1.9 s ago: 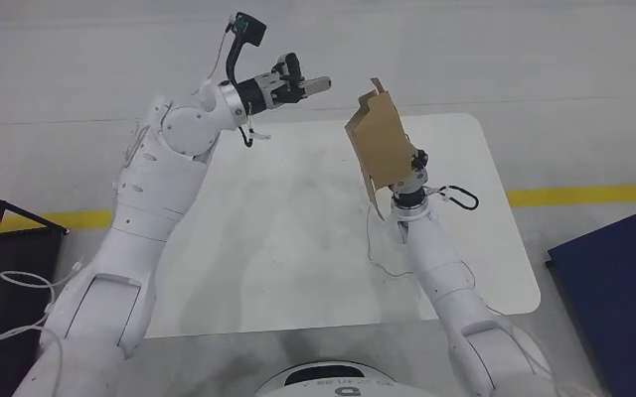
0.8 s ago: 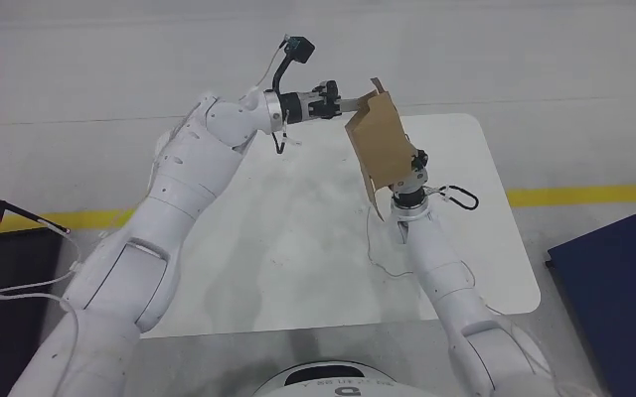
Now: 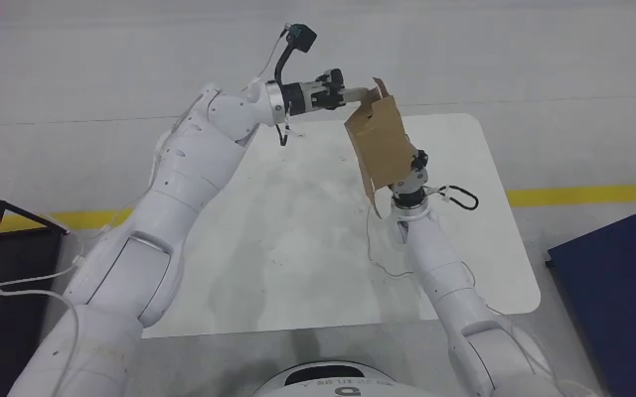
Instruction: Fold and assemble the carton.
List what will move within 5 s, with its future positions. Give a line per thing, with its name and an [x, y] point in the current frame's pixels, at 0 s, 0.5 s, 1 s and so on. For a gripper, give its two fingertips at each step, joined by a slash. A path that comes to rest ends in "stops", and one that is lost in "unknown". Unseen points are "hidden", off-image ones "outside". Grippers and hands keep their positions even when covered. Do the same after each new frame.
brown cardboard carton: [382, 145] [382, 145] [382, 145] [382, 145] [382, 145] [382, 145] [382, 148] [382, 154] [382, 160] [373, 168] [371, 171]
robot's left gripper: [341, 81]/[369, 96] [348, 90]/[373, 108] [349, 92]/[378, 118] [338, 66]/[367, 90] [354, 58]/[383, 98] [356, 76]/[384, 116] [342, 54]/[373, 91] [334, 71]/[324, 39] [332, 100]/[315, 48] [338, 124]/[321, 68] [330, 128]/[308, 67]
robot's right gripper: [401, 133]/[400, 133] [401, 133]/[400, 133] [401, 133]/[400, 133] [401, 133]/[400, 133] [401, 133]/[400, 133] [401, 133]/[400, 133] [401, 133]/[400, 133] [389, 152]/[389, 153] [400, 150]/[399, 151] [386, 157]/[385, 158] [383, 160]/[382, 160]

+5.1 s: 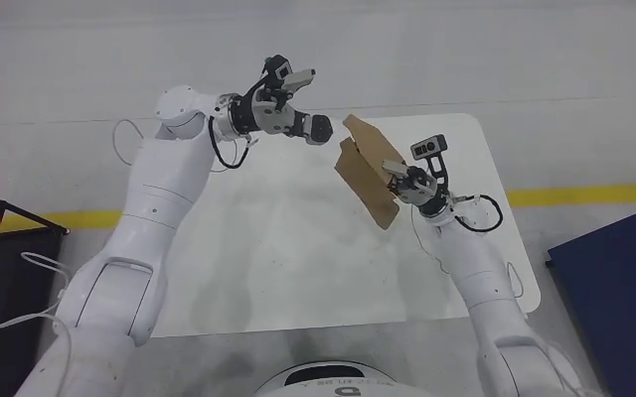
brown cardboard carton: [372, 171] [367, 174] [363, 177] [362, 180] [365, 185] [368, 189] [367, 188] stops
robot's left gripper: [332, 133]/[313, 72] [343, 144]/[333, 80] [345, 141]/[336, 77] [346, 152]/[344, 90] [343, 158]/[351, 112] [348, 147]/[348, 147] [339, 163]/[351, 144] [325, 171]/[349, 147] [329, 180]/[355, 157] [336, 185]/[361, 163] [311, 161]/[334, 126]
robot's right gripper: [382, 161]/[381, 161] [375, 169]/[375, 169] [369, 169]/[369, 169] stops

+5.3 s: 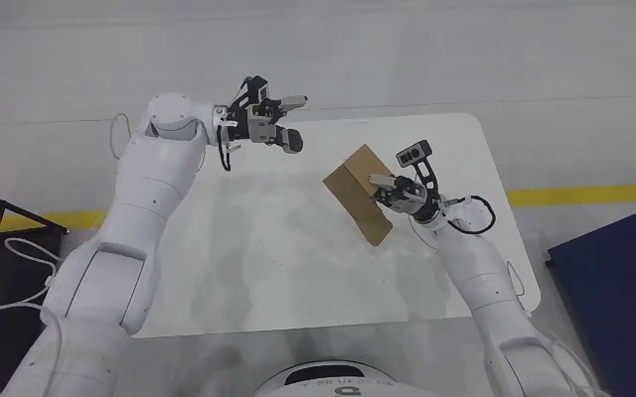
brown cardboard carton: [361, 191] [351, 193] [356, 201] [361, 202] [355, 205] stops
robot's left gripper: [302, 145]/[307, 99] [282, 149]/[268, 105] [266, 155]/[242, 116] [274, 156]/[253, 116] [293, 157]/[279, 115] [308, 166]/[302, 122] [325, 172]/[331, 129] [333, 170]/[344, 130] [331, 171]/[341, 130] stops
robot's right gripper: [368, 176]/[367, 177] [327, 185]/[327, 185] [332, 206]/[332, 206] [330, 212]/[346, 206] [324, 210]/[346, 196] [357, 189]/[372, 171] [376, 204]/[392, 201] [371, 195]/[382, 199] [371, 199]/[385, 203] [368, 208]/[383, 212] [377, 202]/[388, 205]

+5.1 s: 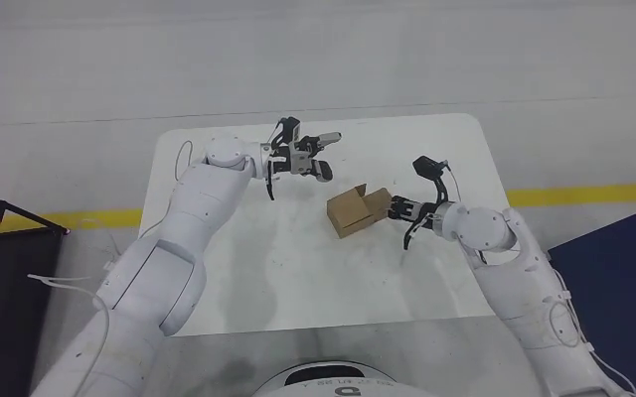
brown cardboard carton: [356, 210] [356, 210] [352, 227] [349, 234] [348, 234] [347, 235] [347, 240] [346, 233] [344, 201] [339, 187] [335, 192]
robot's left gripper: [331, 174]/[340, 134] [332, 174]/[341, 135] [328, 171]/[335, 131] [323, 169]/[329, 129] [321, 169]/[326, 129] [299, 162]/[291, 120] [295, 161]/[285, 120] [295, 159]/[284, 117] stops
robot's right gripper: [378, 202]/[389, 205] [369, 207]/[384, 209] [375, 204]/[376, 204] [367, 193]/[369, 193] [346, 204]/[368, 205] [332, 206]/[346, 204] [337, 209]/[342, 209] [340, 218]/[343, 218] [342, 199]/[342, 199] [343, 175]/[343, 175] [323, 198]/[337, 183]

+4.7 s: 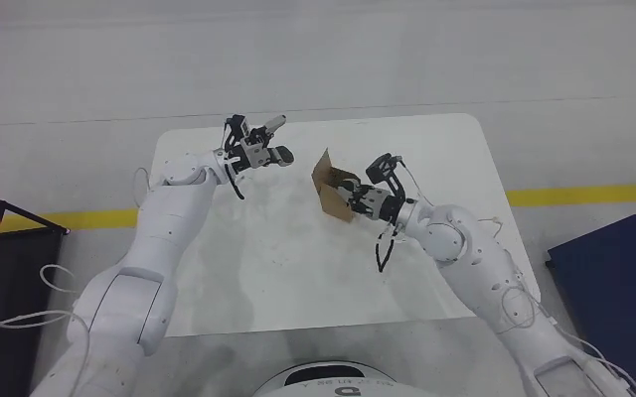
brown cardboard carton: [336, 191] [335, 194] [335, 194] [334, 195] [333, 192] [339, 186] [366, 183] [361, 184] [360, 184] [358, 185] [357, 189]
robot's left gripper: [292, 156]/[284, 116] [294, 157]/[287, 117] [300, 162]/[297, 124] [298, 168]/[294, 130] [299, 168]/[294, 131] [297, 167]/[291, 129] [297, 165]/[293, 130] [291, 169]/[314, 154] [317, 176]/[342, 170] [331, 181]/[348, 180] [337, 180]/[340, 180]
robot's right gripper: [336, 188]/[336, 188] [339, 181]/[356, 161] [341, 172]/[366, 161] [333, 176]/[355, 169] [333, 186]/[344, 179] [351, 167]/[351, 167] [364, 182]/[382, 181] [372, 170]/[383, 177] [376, 172]/[384, 181] [371, 178]/[379, 188] [370, 178]/[376, 188]

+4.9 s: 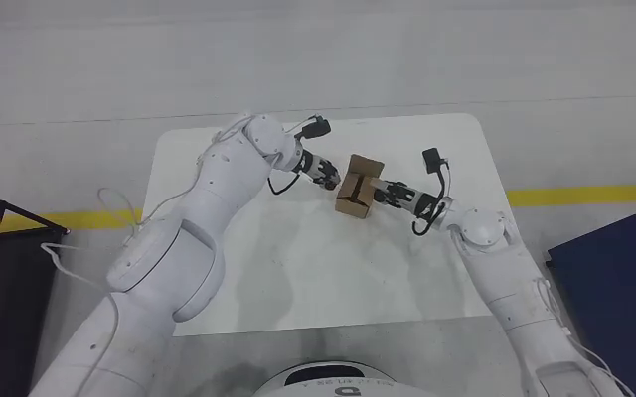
brown cardboard carton: [358, 189] [356, 189] [355, 190] [349, 190] [341, 177] [341, 178] [342, 179] [341, 181] stops
robot's left gripper: [337, 182]/[343, 182] [339, 177]/[345, 177] [340, 188]/[344, 188] [335, 186]/[336, 186] [326, 176]/[328, 176] [284, 173]/[318, 156] [295, 161]/[327, 138] [299, 173]/[334, 160] [305, 191]/[342, 183] [307, 194]/[343, 188] [313, 196]/[344, 192]
robot's right gripper: [370, 179]/[377, 189] [368, 179]/[374, 189] [366, 180]/[372, 190] [364, 181]/[371, 190] [361, 194]/[373, 189] [343, 208]/[365, 185] [338, 208]/[370, 180] [345, 195]/[381, 170] [355, 189]/[390, 167] stops

